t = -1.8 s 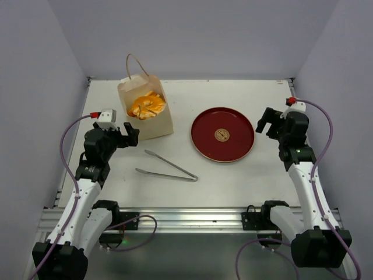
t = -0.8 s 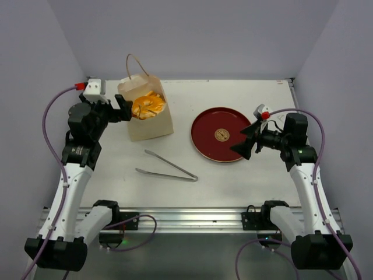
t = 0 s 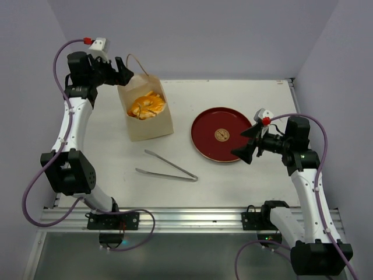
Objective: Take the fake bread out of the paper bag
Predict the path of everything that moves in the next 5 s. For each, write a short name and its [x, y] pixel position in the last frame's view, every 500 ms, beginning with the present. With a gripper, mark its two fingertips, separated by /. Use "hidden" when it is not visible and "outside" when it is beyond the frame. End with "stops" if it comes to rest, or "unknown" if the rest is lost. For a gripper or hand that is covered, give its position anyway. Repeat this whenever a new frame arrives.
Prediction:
brown paper bag: [146, 108] [146, 108] [146, 108] [146, 107] [137, 104] [128, 104] [128, 108] [128, 111] [128, 114] [128, 116] [128, 118]
orange ring-shaped bread: [147, 107] [147, 107] [147, 107] [149, 105] [143, 100] [137, 100] [137, 107] [138, 111] [138, 115] [138, 118] [138, 120]
triangular sandwich bread: hidden hidden hidden hidden [122, 88] [122, 93] [122, 99] [124, 102] [125, 106] [125, 108] [126, 110]
robot's left gripper: [116, 70]/[133, 73] [123, 77]/[136, 81] [135, 77]/[141, 80] [136, 79]/[137, 79] [127, 72]/[127, 72] [118, 86]/[118, 86] [118, 86]/[118, 86] [120, 92]/[120, 92] [121, 96]/[122, 96] [122, 98]/[122, 98] [122, 101]/[123, 101]
robot's right gripper: [231, 151]/[240, 134] [231, 151]/[240, 134] [231, 151]/[240, 134] [231, 151]/[240, 134] [231, 151]/[240, 134] [226, 155]/[232, 138] [196, 172]/[200, 153] [177, 183]/[180, 163] [172, 183]/[177, 164] [169, 184]/[174, 166] [174, 171]/[175, 169]

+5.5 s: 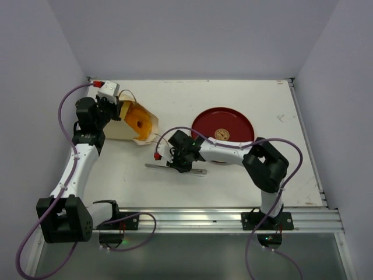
brown paper bag: [128, 120] [128, 122] [129, 125] [129, 128] [129, 130] [128, 133] [127, 134] stops
metal tongs: [175, 169] [178, 164] [180, 157] [182, 150] [182, 143] [179, 146] [176, 151] [174, 155] [172, 157] [169, 161] [165, 161]
orange ring-shaped bread: [138, 122] [139, 125] [140, 130] [141, 134] [141, 138] [141, 142] [141, 144] [141, 146] stops
triangular sandwich bread: [126, 112] [127, 115] [128, 119] [129, 123] [129, 127] [128, 132] hidden hidden hidden hidden hidden
robot's left gripper: [122, 101]/[122, 101] [123, 105]/[123, 105] [125, 108]/[125, 108] [128, 113]/[128, 113] [128, 119]/[128, 119] [131, 124]/[131, 124] [132, 129]/[132, 129] [134, 133]/[134, 134] [136, 134]/[136, 134] stops
robot's right gripper: [180, 171]/[180, 169] [190, 162]/[190, 160] [188, 160]/[188, 153] [185, 155]/[186, 148] [185, 147]/[186, 139] [179, 150]/[181, 145] [174, 157]/[177, 153] [172, 160]/[177, 154] [172, 161]/[178, 154] [169, 168]/[176, 160] [167, 167]/[173, 160]

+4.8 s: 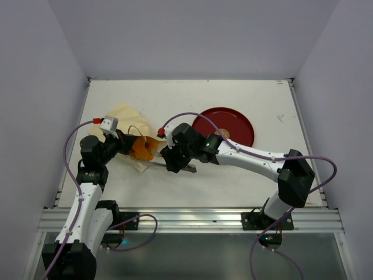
metal tongs: [166, 162] [162, 161] [163, 163] [164, 164] [167, 164] [169, 164] [172, 163] [179, 165] [190, 171] [213, 161] [245, 138]
orange ring-shaped bread: [142, 148] [143, 148] [143, 148] [143, 149] [143, 151] [143, 152] [143, 152] [148, 154] [156, 161] [179, 142] [224, 123]
robot's left gripper: [136, 136]/[137, 136] [137, 137]/[137, 137] [137, 137]/[137, 137] [138, 137]/[138, 138] [138, 138]/[138, 138] [137, 138]/[137, 138] [135, 136]/[135, 136] [134, 133]/[134, 133] [133, 130]/[133, 130] [132, 129]/[132, 129] [131, 132]/[131, 132]
robot's right gripper: [168, 169]/[174, 161] [162, 166]/[169, 158] [161, 170]/[169, 162] [166, 167]/[167, 166] [168, 165]/[169, 164] [170, 166]/[172, 164] [174, 167]/[175, 165] [180, 167]/[181, 165] [194, 175]/[195, 172] [217, 163]/[218, 161] [247, 142]/[249, 140]

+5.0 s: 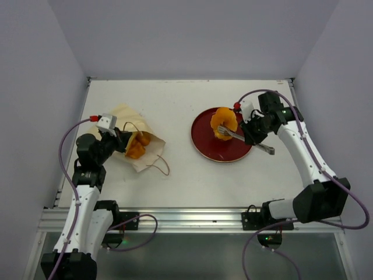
metal tongs: [245, 139] [246, 129] [246, 127] [245, 127] [243, 125] [238, 126] [211, 165] [198, 176] [179, 167] [173, 159] [168, 151]
robot's right gripper: [246, 143]/[248, 141] [248, 132]/[249, 130] [246, 132]/[251, 126] [245, 130]/[252, 124] [244, 129]/[251, 122] [238, 131]/[243, 125] [215, 171]/[215, 163] [203, 181]/[202, 173] [181, 172]/[183, 166] [167, 159]/[171, 156] [165, 153]/[170, 152]

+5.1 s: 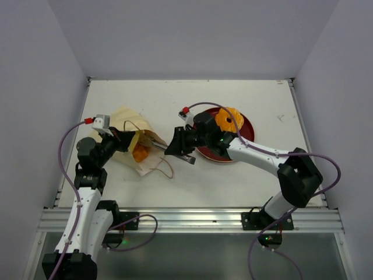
metal tongs: [166, 149] [164, 150] [162, 149] [162, 149] [168, 146] [175, 145] [185, 152] [200, 150] [217, 144] [228, 139] [230, 139]
triangular sandwich bread: [132, 141] [132, 141] [132, 141] [132, 141] [135, 141] [139, 142] [145, 147] [158, 141] [177, 131] [192, 128] [197, 132]
robot's left gripper: [134, 131]/[134, 131] [134, 131]/[134, 131] [134, 131]/[134, 131] [134, 131]/[134, 131] [133, 129]/[133, 129] [129, 124]/[129, 124] [127, 122]/[128, 122] [125, 120]/[125, 120] [124, 121]/[124, 121] [125, 125]/[125, 125] [126, 127]/[126, 127]
robot's right gripper: [165, 153]/[169, 152] [161, 153]/[166, 153] [160, 152]/[165, 152] [162, 152]/[164, 152] [165, 148]/[167, 148] [176, 149]/[178, 149] [185, 155]/[187, 154] [199, 156]/[201, 153] [221, 146]/[223, 144] [228, 142]/[230, 142] [228, 142]/[230, 143]

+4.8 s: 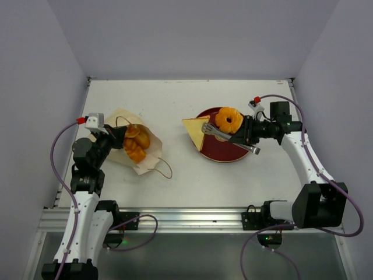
brown paper bag: [126, 141] [126, 141] [127, 141] [127, 142] [130, 142] [132, 143] [138, 144] [142, 143] [143, 142] stops
metal tongs: [230, 139] [230, 140] [233, 139] [233, 137] [235, 136] [218, 152] [194, 162] [184, 155] [179, 148] [176, 143] [174, 139]
orange croissant bread: [135, 150] [135, 151] [135, 151] [136, 151] [138, 152] [141, 152] [146, 152] [149, 152] [151, 150] stops
round golden bun: [142, 139] [142, 140] [142, 140] [144, 141] [146, 141] [149, 142] [154, 142] [158, 141] stops
robot's left gripper: [125, 126]/[126, 126] [127, 127]/[127, 127] [127, 127]/[127, 127] [128, 128]/[128, 128] [132, 129]/[132, 129] [135, 129]/[135, 129] [140, 128]/[140, 128] [140, 124]/[140, 124] stops
robot's right gripper: [229, 141]/[231, 142] [228, 142]/[230, 143] [231, 141]/[233, 143] [232, 138]/[236, 142] [236, 136]/[240, 138] [218, 158]/[220, 153] [197, 171]/[198, 164] [181, 155]/[186, 153] [178, 151]/[184, 150] [175, 147]/[181, 148] [174, 142]/[180, 144]

